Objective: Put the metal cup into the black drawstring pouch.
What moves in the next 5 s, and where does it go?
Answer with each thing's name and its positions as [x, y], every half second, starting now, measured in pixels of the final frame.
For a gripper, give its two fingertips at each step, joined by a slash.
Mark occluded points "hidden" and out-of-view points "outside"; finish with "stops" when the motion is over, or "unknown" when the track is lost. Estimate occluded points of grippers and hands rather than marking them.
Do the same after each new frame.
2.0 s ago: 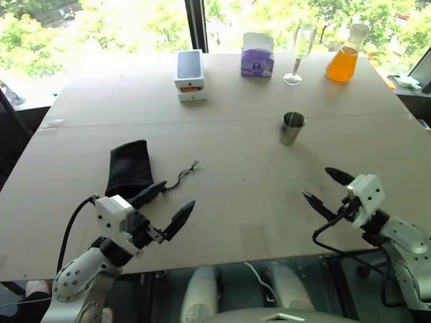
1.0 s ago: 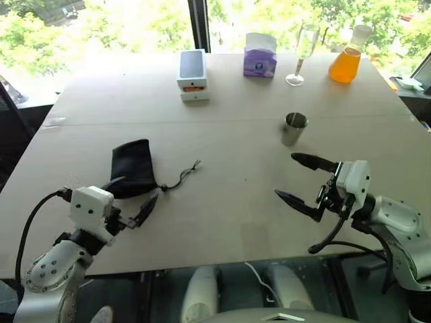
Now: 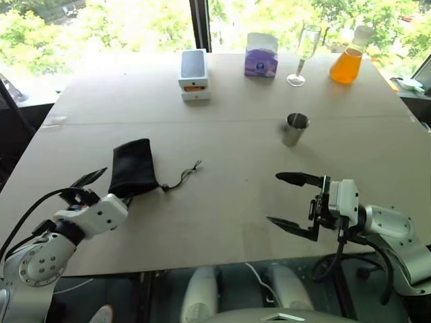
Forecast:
black drawstring pouch: [133, 169] [133, 169] [138, 164] [176, 157] [200, 149] [208, 148] [210, 146] [207, 145] [205, 145] [192, 149] [187, 147]
metal cup: [294, 129] [294, 129] [294, 129] [294, 129] [294, 129] [294, 129] [294, 129] [294, 129] [279, 133] [248, 143] [228, 149]
left gripper: [108, 168]/[134, 192] [109, 155]/[133, 184] [130, 151]/[148, 174] [184, 153]/[191, 162] [215, 144]/[216, 148] [220, 145]/[222, 148] [223, 141]/[224, 144] [220, 141]/[222, 144] [218, 141]/[220, 144] [206, 143]/[208, 146] [201, 142]/[203, 145]
right gripper: [275, 175]/[265, 216] [275, 176]/[264, 217] [275, 178]/[264, 218] [281, 163]/[266, 197] [286, 142]/[271, 172] [289, 120]/[280, 148] [289, 118]/[283, 141] [288, 123]/[285, 134] [278, 129]/[271, 138] [247, 138]/[242, 144] [227, 143]/[223, 148]

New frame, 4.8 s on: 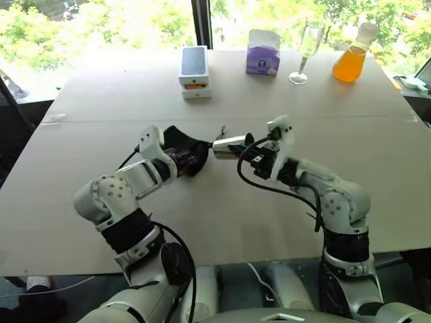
black drawstring pouch: [185, 150] [191, 143] [196, 141] [201, 140] [200, 142] [198, 144] [205, 142] [212, 134] [205, 136] [210, 133] [214, 132]
metal cup: [233, 147] [220, 153] [219, 149] [216, 146] [209, 149] hidden hidden hidden hidden hidden hidden
left gripper: [199, 143]/[201, 147] [203, 139]/[205, 143] [212, 138]/[213, 141] [220, 137]/[221, 140] [222, 138]/[223, 142] [222, 139]/[223, 143] [227, 141]/[228, 144] [236, 133]/[237, 136] [228, 131]/[230, 135] [233, 127]/[235, 130] [237, 125]/[239, 128]
right gripper: [232, 141]/[228, 146] [220, 145]/[216, 150] [219, 143]/[215, 149] [217, 143]/[213, 148] [211, 146]/[207, 151] [208, 148]/[204, 153] [213, 146]/[209, 151] [220, 140]/[215, 146] [215, 140]/[211, 146] [217, 137]/[213, 143] [218, 135]/[214, 142]

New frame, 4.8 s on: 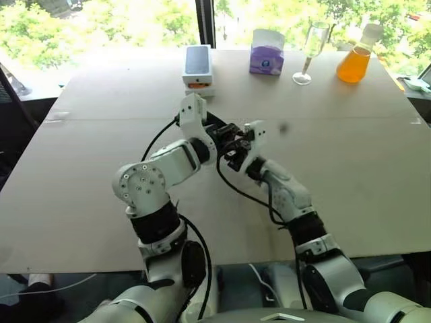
black drawstring pouch: [215, 131] [213, 132] [212, 134] [208, 135] [202, 148] [196, 158] [186, 155] [182, 158] [184, 160] [199, 164] [208, 166]
left gripper: [238, 127]/[240, 131] [236, 122]/[239, 125] [235, 116]/[237, 120] [230, 112]/[233, 116] [217, 133]/[220, 137] [203, 148]/[205, 152] [186, 140]/[189, 143] [180, 143]/[183, 146] [180, 148]/[183, 151] [195, 128]/[206, 132] [204, 115]/[219, 119]
right gripper: [220, 135]/[215, 141] [215, 136]/[211, 143] [211, 136]/[206, 145] [205, 137]/[200, 148] [205, 142]/[194, 160] [210, 145]/[195, 171] [230, 141]/[217, 171] [220, 140]/[212, 156] [229, 129]/[228, 133] [230, 94]/[229, 99] [237, 86]/[236, 92]

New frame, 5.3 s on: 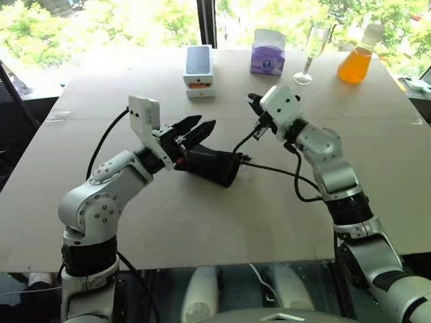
black drawstring pouch: [208, 166] [210, 166] [211, 166] [213, 166] [210, 164] [198, 157] [194, 150] [191, 152] [199, 151] [232, 156] [237, 157]
left gripper: [202, 115]/[216, 120] [208, 129]/[221, 138] [215, 143]/[227, 157] [225, 155]/[236, 169] [222, 154]/[227, 163] [205, 143]/[207, 148] [198, 134]/[200, 138] [193, 135]/[195, 139] [195, 134]/[197, 138] [199, 138]/[211, 142] [214, 121]/[230, 127]
right gripper: [248, 95]/[247, 102] [259, 117]/[251, 129] [270, 138]/[256, 156] [281, 155]/[261, 178] [288, 155]/[267, 177] [257, 151]/[238, 175] [236, 148]/[221, 169] [230, 142]/[219, 157] [247, 119]/[244, 126] [249, 90]/[248, 95] [242, 83]/[241, 89]

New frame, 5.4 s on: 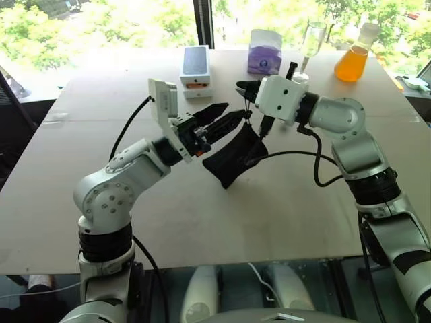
black drawstring pouch: [235, 157] [235, 157] [235, 157] [252, 145] [270, 135] [268, 134] [261, 137] [255, 140] [250, 147] [245, 157] [207, 143]
left gripper: [229, 103]/[246, 110] [237, 104]/[251, 110] [244, 103]/[250, 107] [244, 129]/[248, 133] [242, 149]/[245, 151] [241, 122]/[250, 127] [250, 92]/[263, 100] [262, 88]/[270, 94] [259, 106]/[264, 110] [248, 134]/[253, 138] [214, 115]/[218, 120]
right gripper: [236, 83]/[236, 89] [233, 84]/[233, 90] [231, 86]/[231, 92] [262, 59]/[260, 64] [288, 42]/[285, 47] [278, 41]/[275, 47] [257, 45]/[253, 50] [248, 47]/[244, 53] [264, 50]/[261, 56] [292, 54]/[290, 59] [281, 39]/[278, 45]

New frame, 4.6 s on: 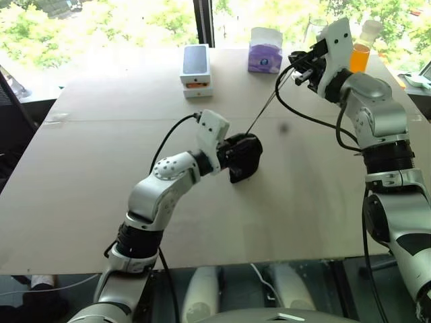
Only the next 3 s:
black drawstring pouch: [244, 157] [197, 140] [207, 165] [207, 163] stops
left gripper: [246, 134]/[251, 138] [205, 110]/[209, 116] [233, 159]/[238, 164] [209, 153]/[221, 160] [184, 147]/[205, 156] [168, 161]/[196, 171] [159, 188]/[185, 203]
right gripper: [292, 54]/[289, 59] [278, 36]/[275, 41] [295, 131]/[294, 135] [310, 141]/[301, 151] [326, 150]/[309, 166] [333, 165]/[312, 185] [333, 176]/[315, 199]

